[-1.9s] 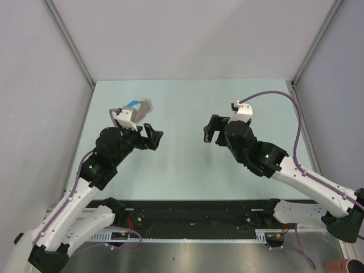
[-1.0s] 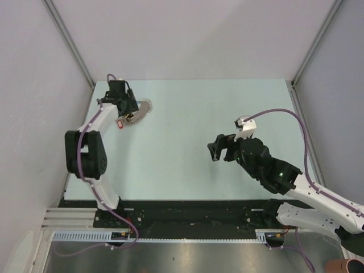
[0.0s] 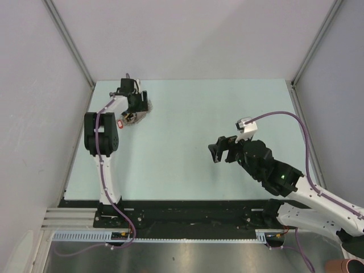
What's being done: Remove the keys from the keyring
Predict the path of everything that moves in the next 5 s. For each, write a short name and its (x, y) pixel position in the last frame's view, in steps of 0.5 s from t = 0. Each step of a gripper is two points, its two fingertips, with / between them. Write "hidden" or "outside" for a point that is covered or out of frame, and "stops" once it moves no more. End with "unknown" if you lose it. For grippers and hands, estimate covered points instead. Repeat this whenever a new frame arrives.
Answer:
metal keyring with blue handle and keys: (137, 112) (139, 112) (144, 120) (177, 134) (196, 141) (196, 141) (195, 140) (194, 140) (192, 138) (193, 138) (193, 147)
robot's left gripper: (137, 112)/(149, 111) (148, 115)/(153, 115) (151, 120)/(151, 120) (188, 135)/(188, 135) (197, 126)/(210, 127) (154, 130)/(170, 127) (151, 136)/(168, 134) (152, 134)/(168, 132) (154, 128)/(169, 127) (170, 117)/(180, 118) (183, 118)/(184, 125)
robot's right gripper: (210, 146)/(229, 140) (215, 145)/(234, 140) (220, 145)/(239, 142) (223, 153)/(241, 151) (228, 149)/(246, 151) (222, 141)/(233, 147) (209, 144)/(219, 146) (198, 146)/(208, 147) (199, 144)/(199, 144) (205, 132)/(205, 132) (198, 137)/(198, 137)

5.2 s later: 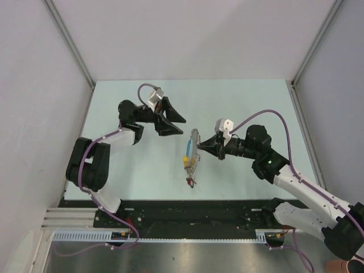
metal keyring with blue handle and keys: (192, 154) (195, 166) (197, 173) (200, 180) (202, 177) (199, 155) (196, 126) (182, 125) (172, 140) (166, 145) (163, 145)
robot's left gripper: (186, 122)/(183, 132) (202, 134)/(194, 148) (201, 142)/(192, 158) (208, 160)/(200, 171) (201, 171)/(200, 171) (196, 144)/(195, 145) (202, 105)/(203, 106) (179, 114)/(180, 115) (161, 131)/(162, 130) (158, 136)/(158, 135) (155, 135)/(156, 135)
robot's right gripper: (198, 145)/(198, 145) (199, 158)/(199, 158) (202, 166)/(202, 166) (204, 173)/(204, 173) (205, 172)/(204, 166) (223, 128)/(233, 119) (227, 123)/(238, 117) (210, 128)/(223, 121) (196, 144)/(208, 134) (183, 154)/(192, 144) (182, 162)/(188, 153)

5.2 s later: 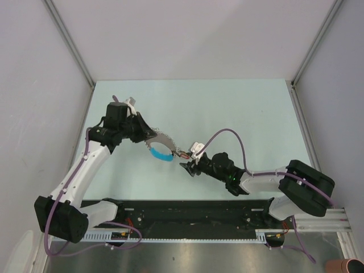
metal keyring with blue handle and keys: (162, 145) (161, 146) (162, 145) (156, 142) (150, 139) hidden (165, 141) (168, 145) (181, 133) (192, 130) (190, 136)
robot's left gripper: (155, 135)/(155, 134) (156, 136)/(156, 135) (154, 135)/(155, 134) (151, 133)/(152, 133) (142, 124)/(143, 124) (153, 122)/(155, 122) (166, 130)/(167, 130) (164, 133)/(165, 133) (144, 113)/(163, 116) (164, 119)/(176, 136) (180, 132)/(183, 151)
robot's right gripper: (180, 163)/(186, 154) (179, 156)/(182, 151) (184, 151)/(184, 151) (187, 157)/(190, 155) (184, 155)/(192, 151) (176, 159)/(186, 149) (166, 169)/(175, 154) (170, 154)/(172, 151) (181, 147)/(181, 147) (202, 142)/(202, 142) (198, 149)/(198, 149)

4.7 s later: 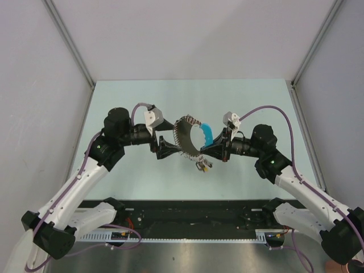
metal keyring with blue handle and keys: (192, 138) (189, 135) (188, 134) (186, 133) (179, 121) (176, 120) (175, 119) stops
robot's left gripper: (176, 128)/(182, 148) (186, 140)/(186, 156) (190, 150)/(190, 152) (189, 144)/(190, 145) (188, 135)/(188, 137) (186, 134)/(187, 135) (185, 133)/(186, 134) stops
robot's right gripper: (200, 149)/(200, 149) (196, 147)/(196, 146) (193, 148)/(193, 148) (196, 147)/(200, 137) (193, 157)/(197, 144) (187, 145)/(191, 138) (188, 146)/(193, 138) (188, 149)/(193, 141) (186, 147)/(191, 140) (183, 146)/(188, 138) (185, 142)/(191, 135)

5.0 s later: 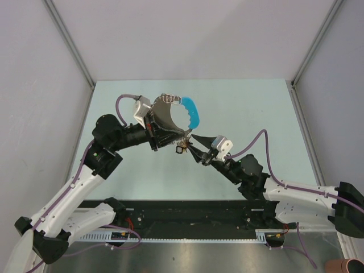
metal keyring with blue handle and keys: (173, 117) (173, 117) (172, 117) (172, 117) (172, 117) (172, 117) (173, 117) (174, 116) (176, 121) (177, 126) (179, 133)
robot's left gripper: (184, 132)/(184, 133) (183, 131)/(183, 132) (182, 131)/(183, 133) (182, 131)/(183, 133) (182, 131)/(183, 132) (182, 131)/(183, 132) (182, 130)/(183, 132) (182, 131)/(183, 132) (182, 133)/(184, 134) (174, 131)/(180, 137) (162, 125)/(172, 132)
robot's right gripper: (185, 142)/(191, 135) (186, 145)/(194, 136) (186, 141)/(192, 135) (184, 141)/(189, 136) (182, 140)/(186, 136) (181, 137)/(185, 133) (183, 134)/(187, 131) (190, 133)/(190, 133) (195, 138)/(195, 138) stops

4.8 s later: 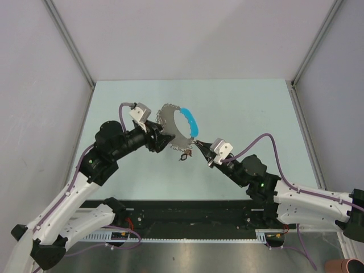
metal keyring with blue handle and keys: (176, 129) (186, 142) (186, 154) (184, 157) (186, 154) (188, 161) stops
robot's left gripper: (165, 127)/(174, 134) (160, 122)/(171, 131) (183, 135)/(186, 144) (190, 148)/(191, 157) (191, 152)/(191, 152) (192, 154)/(192, 154) (191, 154)/(191, 154) (188, 150)/(188, 150) stops
robot's right gripper: (196, 141)/(196, 141) (197, 140)/(197, 140) (193, 145)/(193, 145) (191, 149)/(191, 149) (191, 151)/(191, 151) (193, 153)/(193, 153) (194, 155)/(194, 154) (194, 156)/(194, 156) (194, 156)/(194, 156) (198, 153)/(198, 153) (199, 150)/(199, 150)

